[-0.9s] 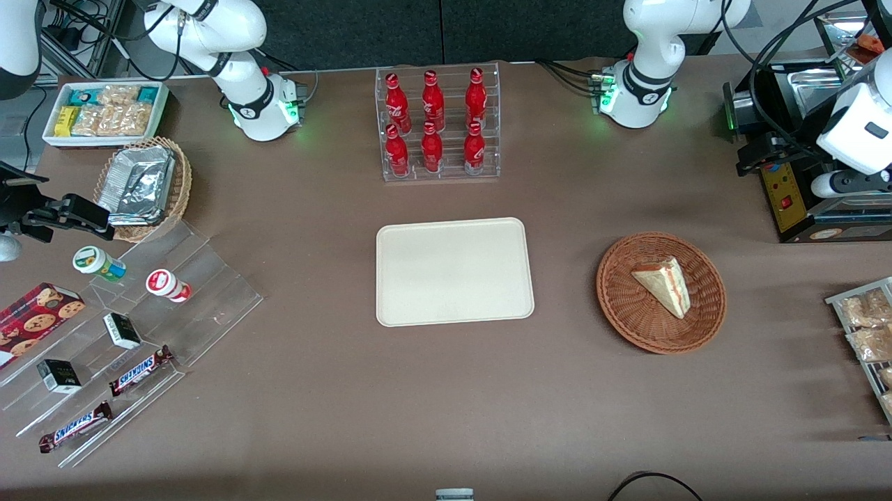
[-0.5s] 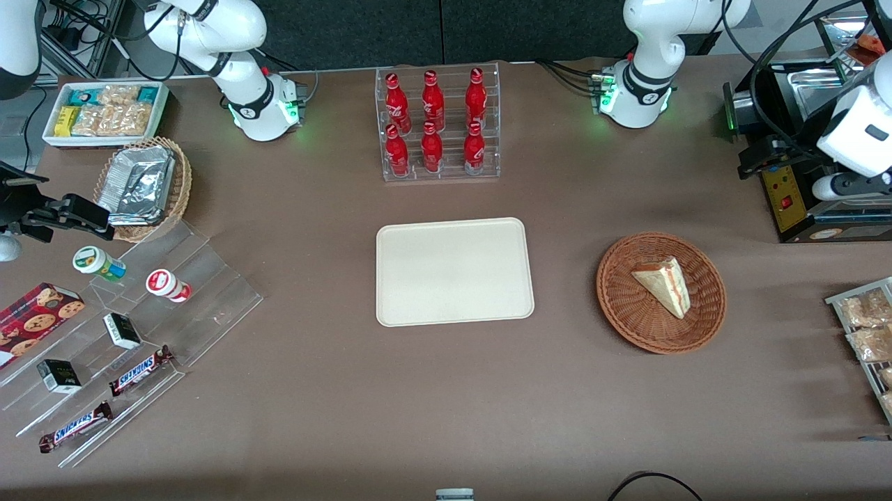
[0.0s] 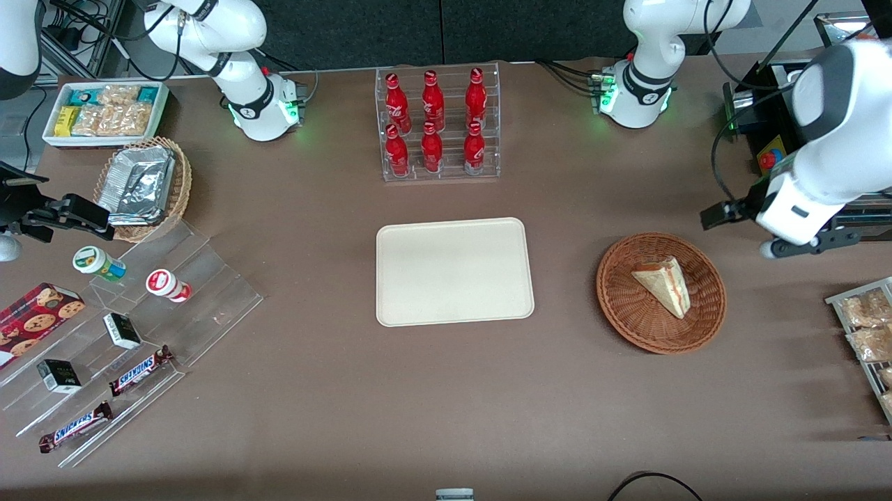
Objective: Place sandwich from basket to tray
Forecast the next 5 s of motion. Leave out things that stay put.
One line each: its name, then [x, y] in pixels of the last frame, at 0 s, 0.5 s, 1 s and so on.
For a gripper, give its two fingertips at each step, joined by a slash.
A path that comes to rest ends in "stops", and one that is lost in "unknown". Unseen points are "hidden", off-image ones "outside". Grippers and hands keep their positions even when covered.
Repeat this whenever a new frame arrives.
triangular sandwich: [665, 285] [665, 285] [665, 285] [665, 285] [665, 285] [667, 284] [661, 278] [601, 267] [514, 262] [475, 265] [464, 268]
gripper: [706, 226]/[752, 216] [679, 270]/[713, 246] [659, 283]/[688, 259] [656, 286]/[684, 263] [661, 286]/[676, 271] [667, 280]/[673, 273] [671, 270]/[676, 266] [602, 254]/[608, 251] [512, 241]/[518, 240] [462, 245]/[468, 244] [465, 255]/[470, 255]

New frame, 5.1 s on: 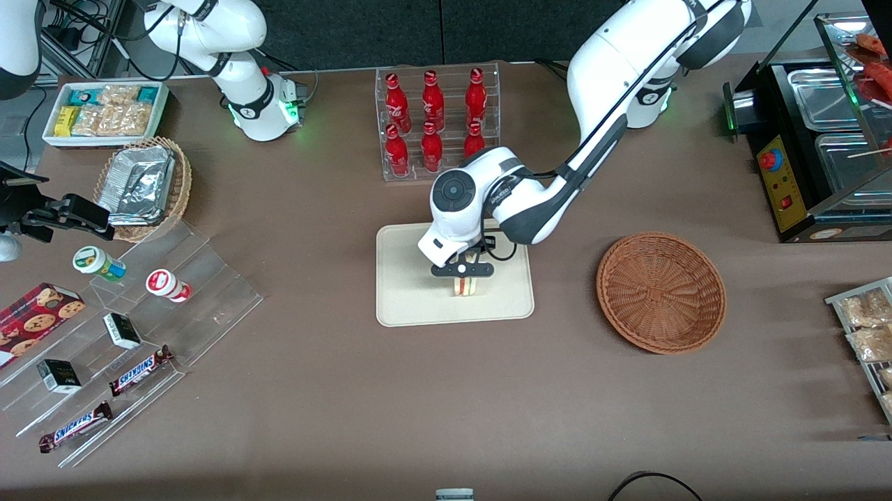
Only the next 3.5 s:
gripper: [465, 256]/[470, 256] [466, 258]/[471, 258] [452, 262]/[480, 261] [460, 269]/[500, 267] [525, 275]/[569, 271] [579, 293]/[624, 287] [657, 274]/[706, 273] [725, 208]/[781, 208]

